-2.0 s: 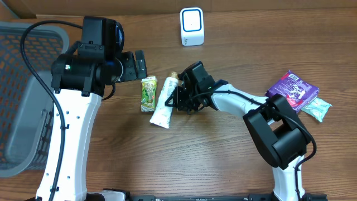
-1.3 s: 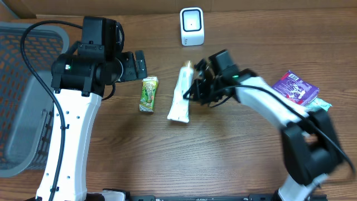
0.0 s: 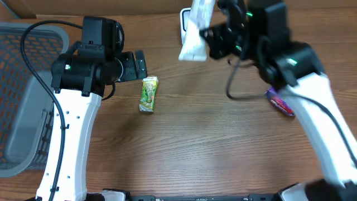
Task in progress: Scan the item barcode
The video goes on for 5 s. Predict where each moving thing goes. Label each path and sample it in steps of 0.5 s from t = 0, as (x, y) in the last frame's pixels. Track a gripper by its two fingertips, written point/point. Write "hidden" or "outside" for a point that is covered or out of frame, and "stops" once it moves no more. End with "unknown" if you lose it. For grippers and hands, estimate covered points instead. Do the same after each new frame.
white tube with gold cap: (199, 22) hidden (208, 11) (208, 13) (197, 23) (201, 35) (242, 84) (260, 91) (267, 94) stops
purple package: (292, 92) (292, 92) (292, 92) (292, 92) (292, 92) (292, 92) (292, 92) (297, 94) (300, 95) stops
small teal packet: hidden (316, 108) (316, 108) (316, 108) (316, 108) (316, 108) hidden (322, 109) stops
right gripper: (200, 32)/(202, 35) (196, 4)/(202, 4) (203, 15)/(211, 16) (203, 17)/(211, 18) (193, 27)/(201, 27) (192, 34)/(198, 32) (235, 81)/(238, 84) (247, 73)/(254, 76) (212, 74)/(220, 79) (153, 88)/(159, 93) (153, 92)/(158, 96)

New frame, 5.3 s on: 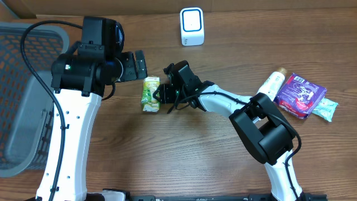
green snack packet: (151, 94) (165, 95) (177, 103) (180, 104) (179, 104) (178, 105) (176, 106) (176, 105) (177, 105) (179, 106) (185, 108)
right gripper: (153, 94)/(157, 98) (167, 95)/(171, 97) (181, 103)/(184, 105) (176, 108)/(188, 107) (169, 111)/(189, 107) (169, 110)/(189, 107) (170, 110)/(185, 107) (165, 110)/(185, 106) (168, 108)/(183, 103) (170, 108)/(185, 103) (174, 109)/(190, 102)

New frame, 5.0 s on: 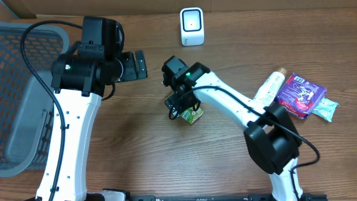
green snack packet: (185, 108) (185, 104) (184, 106) (185, 103) (186, 96) (187, 90) (187, 90) hidden hidden hidden hidden
right gripper: (174, 109)/(190, 102) (180, 111)/(193, 102) (179, 121)/(195, 108) (181, 125)/(195, 110) (190, 101)/(201, 95) (197, 74)/(208, 80) (178, 87)/(203, 103) (168, 97)/(195, 109) (168, 98)/(197, 111) (168, 98)/(197, 110) (170, 99)/(196, 106)

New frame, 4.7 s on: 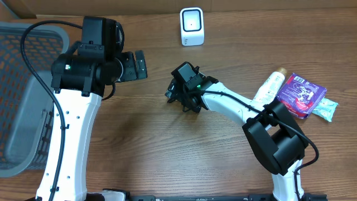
green snack packet: hidden hidden (189, 87) (190, 84) (190, 84) (186, 87) (181, 89) (178, 91) (178, 91) (181, 83) (184, 76)
right gripper: (168, 98)/(197, 110) (172, 100)/(195, 103) (176, 103)/(193, 96) (192, 86)/(199, 82) (193, 83)/(200, 82) (192, 81)/(199, 82) (192, 80)/(198, 82) (187, 82)/(194, 84) (177, 88)/(182, 89) (179, 81)/(184, 82) (180, 74)/(185, 76)

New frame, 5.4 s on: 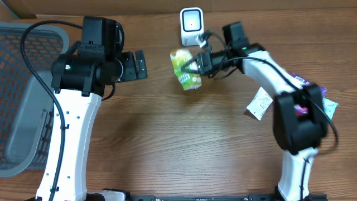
green snack packet: (186, 70) (195, 49) (205, 29) hidden (191, 13) (188, 5) (185, 11) (182, 17) (179, 21) (176, 25) (196, 32)
right gripper: (182, 68)/(186, 70) (191, 49)/(195, 52) (200, 30)/(203, 34) (184, 3)/(191, 2) (189, 8)/(193, 11) (188, 3)/(192, 7) (185, 9)/(189, 14) (182, 15)/(186, 19) (179, 19)/(183, 23) (176, 23)/(180, 27) (193, 31)/(198, 34)

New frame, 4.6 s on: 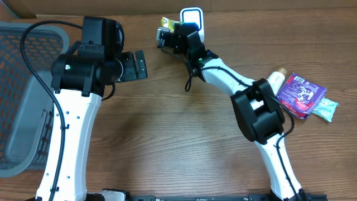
green snack packet: (177, 27) (201, 34) (267, 83) (273, 101) (277, 113) stops
right gripper: (177, 25)/(181, 29) (197, 32)/(202, 36) (261, 78)/(266, 82) (277, 73)/(285, 77) (287, 70)/(300, 76) (277, 85)/(298, 86) (267, 101)/(296, 96) (261, 111)/(295, 103) (260, 112)/(294, 106) (260, 114)/(292, 109) (259, 114)/(292, 111)

